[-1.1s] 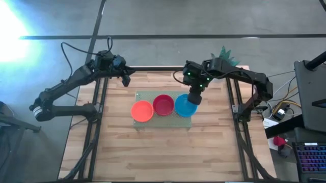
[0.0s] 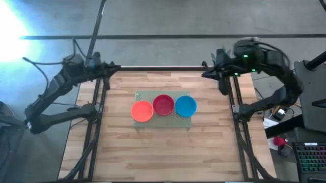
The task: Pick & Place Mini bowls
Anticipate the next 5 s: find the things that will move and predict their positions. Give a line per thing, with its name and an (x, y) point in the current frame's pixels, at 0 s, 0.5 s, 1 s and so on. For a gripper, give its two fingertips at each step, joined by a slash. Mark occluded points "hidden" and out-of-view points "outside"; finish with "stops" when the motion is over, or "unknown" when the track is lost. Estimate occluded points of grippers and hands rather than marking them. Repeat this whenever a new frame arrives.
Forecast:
robot's left gripper: (121, 66)/(121, 67) (113, 71)/(113, 71) (107, 76)/(107, 76) (97, 81)/(97, 81) (95, 81)/(95, 81) (106, 80)/(106, 80) (117, 84)/(117, 84) (123, 89)/(123, 89) (127, 94)/(127, 94) stops
robot's right gripper: (201, 76)/(201, 76) (216, 79)/(216, 79) (228, 83)/(228, 83) (240, 87)/(240, 87) (250, 89)/(250, 89) (240, 91)/(240, 91) (225, 94)/(225, 94) (221, 96)/(221, 96) (216, 98)/(216, 98) (211, 100)/(211, 100) (208, 101)/(208, 101)

